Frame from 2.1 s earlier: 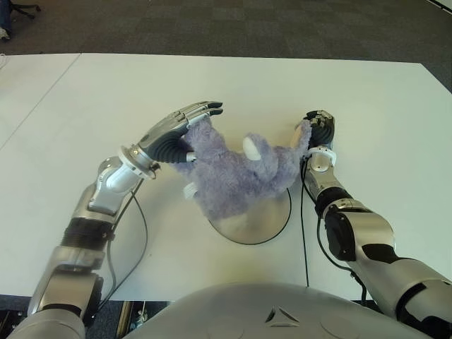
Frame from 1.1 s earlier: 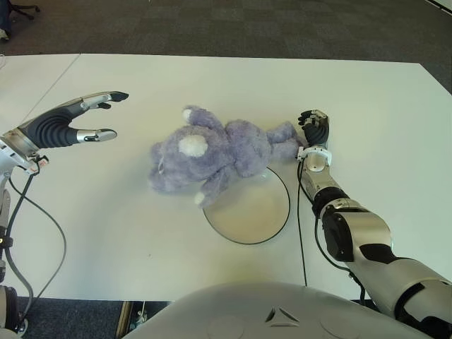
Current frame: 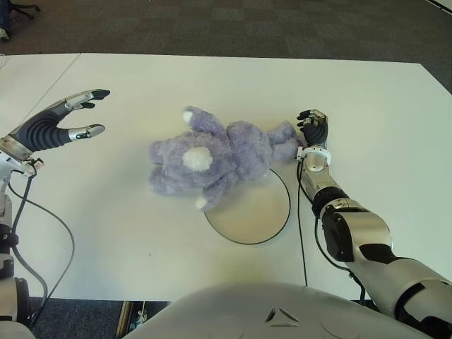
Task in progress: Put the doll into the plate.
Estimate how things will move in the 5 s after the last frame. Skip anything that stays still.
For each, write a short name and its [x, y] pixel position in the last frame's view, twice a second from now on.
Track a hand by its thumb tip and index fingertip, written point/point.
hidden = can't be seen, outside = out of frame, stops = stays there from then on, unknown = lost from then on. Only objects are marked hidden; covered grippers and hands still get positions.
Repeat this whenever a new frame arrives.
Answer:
purple plush bunny: [219, 156] [220, 158] [221, 162] [227, 169] [231, 174] stops
left robot hand: [105, 129]/[110, 93] [128, 134]/[132, 95] [170, 145]/[180, 105] [198, 157]/[213, 117] [204, 163]/[221, 125] [202, 164]/[219, 128] [199, 166]/[218, 130] [203, 160]/[220, 127] [207, 157]/[225, 126] [212, 156]/[231, 126] [220, 163]/[242, 126]

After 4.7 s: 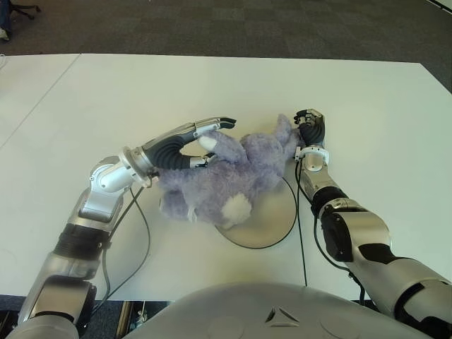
purple plush bunny: [230, 177] [229, 177] [229, 177] [229, 177] [226, 172] [222, 166] [220, 163] [220, 163] [222, 169] [224, 173] [224, 173]
left robot hand: [215, 155]/[234, 126] [225, 169]/[249, 127] [231, 170]/[255, 131] [232, 148]/[252, 142] [221, 134]/[233, 137] [215, 131]/[225, 132] [210, 130]/[219, 129] [207, 130]/[216, 127] [208, 142]/[219, 118] [208, 152]/[220, 114] [205, 154]/[217, 116]

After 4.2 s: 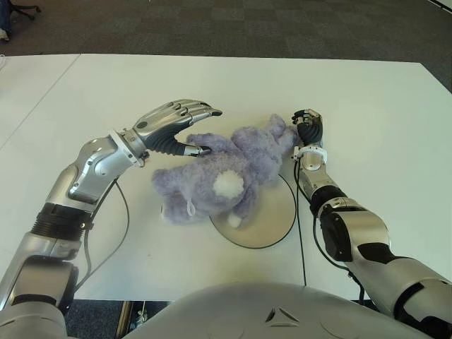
purple plush bunny: [224, 172] [224, 173] [224, 174] [225, 174] [226, 175] [227, 175] [228, 176] [228, 176] [229, 176] [240, 181] [249, 188]
left robot hand: [210, 150]/[222, 113] [207, 153]/[219, 115] [203, 155]/[216, 117] [205, 154]/[217, 120] [209, 150]/[220, 125] [213, 147]/[223, 130] [220, 151]/[225, 132] [222, 155]/[223, 133] [226, 155]/[225, 132] [255, 157]/[256, 130] [273, 162]/[275, 132]

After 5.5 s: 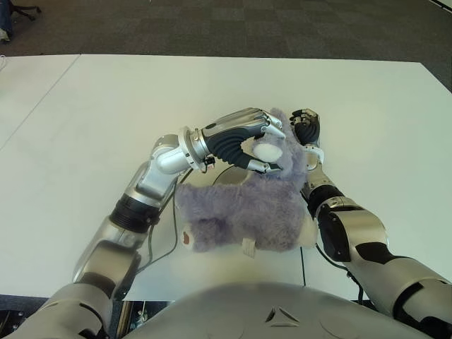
purple plush bunny: [256, 197] [258, 202] [254, 201] [249, 199] [246, 195] stops
left robot hand: [282, 169]/[285, 138] [283, 181]/[287, 148] [275, 175]/[280, 145] [261, 177]/[274, 145] [249, 174]/[269, 136] [244, 171]/[261, 136] [242, 167]/[256, 133] [235, 158]/[252, 126] [217, 153]/[242, 121] [180, 153]/[215, 120] [160, 118]/[175, 93]

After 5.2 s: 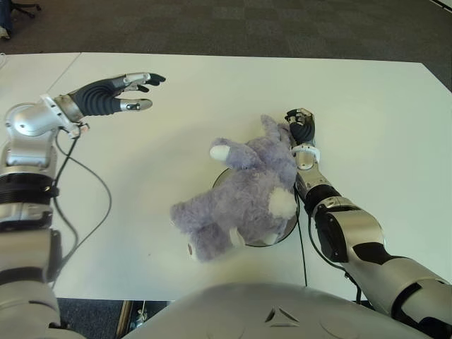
left robot hand: [152, 104]/[160, 83] [191, 100]/[180, 83] [193, 103]/[179, 92] [193, 105]/[176, 98] [187, 105]/[171, 98] [183, 105]/[167, 98] [185, 106]/[167, 100] [186, 106]/[167, 99] [186, 107]/[167, 99] [187, 107]/[168, 99] [189, 109]/[170, 100]

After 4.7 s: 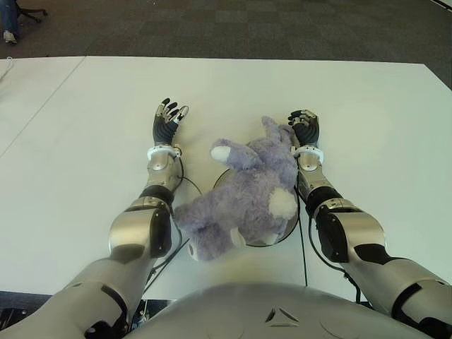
left robot hand: [188, 107]/[169, 100] [191, 110]/[171, 100] [193, 113]/[173, 100] [194, 115]/[175, 101] [194, 115]/[174, 100] [194, 114]/[174, 100] [192, 114]/[174, 101] stops

